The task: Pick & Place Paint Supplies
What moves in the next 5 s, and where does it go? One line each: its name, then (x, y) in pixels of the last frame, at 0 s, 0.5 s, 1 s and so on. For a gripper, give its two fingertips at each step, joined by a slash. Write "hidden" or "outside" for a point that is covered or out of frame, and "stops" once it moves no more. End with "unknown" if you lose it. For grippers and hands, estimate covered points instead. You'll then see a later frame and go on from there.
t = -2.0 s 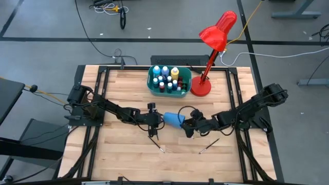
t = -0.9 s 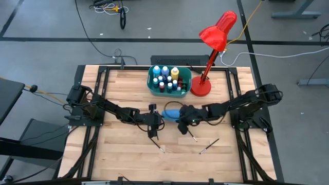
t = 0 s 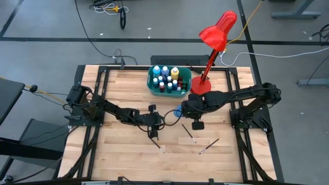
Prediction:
blue plastic cup: (181, 111) (181, 112) (180, 113) (177, 112) (175, 112) stops
robot's left gripper: (164, 118)/(165, 124) (164, 118)/(165, 123) (165, 117)/(166, 123) (165, 118)/(166, 124) (165, 127)/(165, 133) (162, 141)/(161, 146) (160, 145)/(159, 151) (164, 149)/(162, 155) (165, 148)/(163, 154) (164, 148)/(162, 153) (164, 151)/(164, 151)
robot's right gripper: (190, 115)/(190, 115) (191, 112)/(191, 112) (190, 112)/(190, 111) (186, 111)/(185, 110) (181, 112)/(179, 110) (182, 116)/(179, 111) (182, 121)/(179, 116) (182, 123)/(179, 118) (182, 123)/(180, 118) (184, 130)/(183, 124) (187, 134)/(185, 128)

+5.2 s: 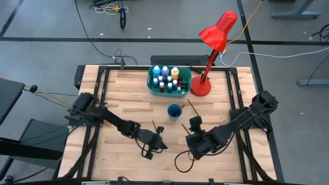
white-tipped black paintbrush: (159, 145) (160, 144) (161, 142) (162, 138) (163, 136) (163, 136) (163, 136) (162, 136) (159, 137) stops
thin tan-tipped paintbrush: (156, 131) (161, 129) (163, 128) (163, 128) (162, 128) (162, 127) stops
robot's right gripper: (190, 134)/(189, 128) (182, 136)/(184, 130) (176, 145)/(176, 139) (173, 145)/(174, 140) (168, 145)/(170, 140) (168, 142)/(169, 138) (168, 137)/(169, 134) (168, 138)/(168, 138) (168, 140)/(168, 140) (166, 140)/(167, 137) (164, 142)/(165, 136)

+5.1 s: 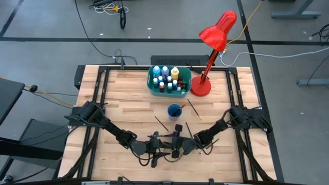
white-tipped black paintbrush: (160, 136) (162, 136) (161, 136) (163, 133) (170, 125) (177, 117) (179, 113) (177, 112) stops
robot's right gripper: (164, 140)/(164, 134) (162, 137)/(162, 132) (164, 135)/(164, 135) (168, 138)/(168, 138) (182, 134)/(182, 134) (186, 115)/(185, 115) (184, 110)/(183, 110) (182, 110)/(180, 110) (185, 110)/(184, 108) (197, 119)/(197, 116) (200, 128)/(200, 124)

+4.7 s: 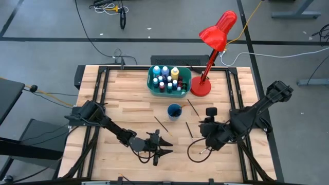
black paintbrush with silver ferrule: (190, 133) (190, 133) (190, 133) (190, 133) (190, 133) (190, 133) (190, 132) (192, 134) (194, 130) (188, 114) (182, 114)
robot's right gripper: (199, 125)/(199, 121) (200, 130)/(201, 127) (195, 140)/(195, 136) (194, 140)/(195, 134) (190, 141)/(192, 135) (191, 135)/(193, 131) (193, 132)/(193, 131) (193, 134)/(193, 134) (196, 130)/(196, 130) (188, 114)/(188, 113) (183, 107)/(183, 107)

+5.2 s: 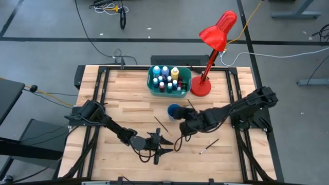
thin tan-tipped paintbrush: (194, 109) (194, 109) (194, 109) (194, 109) (194, 109) (194, 109) (194, 109) (194, 109) (195, 109) (193, 112) (191, 116)
robot's left gripper: (174, 144)/(174, 150) (174, 144)/(174, 150) (174, 144)/(174, 150) (174, 143)/(174, 149) (176, 136)/(175, 142) stops
robot's right gripper: (181, 109)/(181, 109) (179, 109)/(177, 108) (178, 109)/(176, 107) (183, 116)/(182, 113) (197, 129)/(198, 125) (197, 120)/(200, 117) (197, 113)/(199, 110) (196, 113)/(199, 111) (196, 112)/(199, 111) (198, 111)/(198, 111) (195, 119)/(195, 119)

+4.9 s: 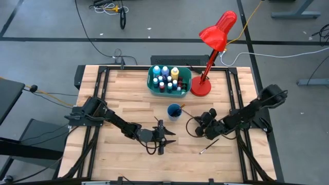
thin tan-tipped paintbrush: (191, 116) (192, 116) (194, 117) (189, 113) (182, 112) (178, 112) stops
robot's right gripper: (195, 118)/(195, 118) (196, 126)/(196, 126) (201, 124)/(201, 124) (193, 111)/(193, 111) (183, 110)/(183, 110) (178, 112)/(177, 112) (178, 113)/(175, 112) (182, 120)/(181, 117) (194, 138)/(193, 135) (208, 145)/(206, 141) (206, 158)/(204, 155)

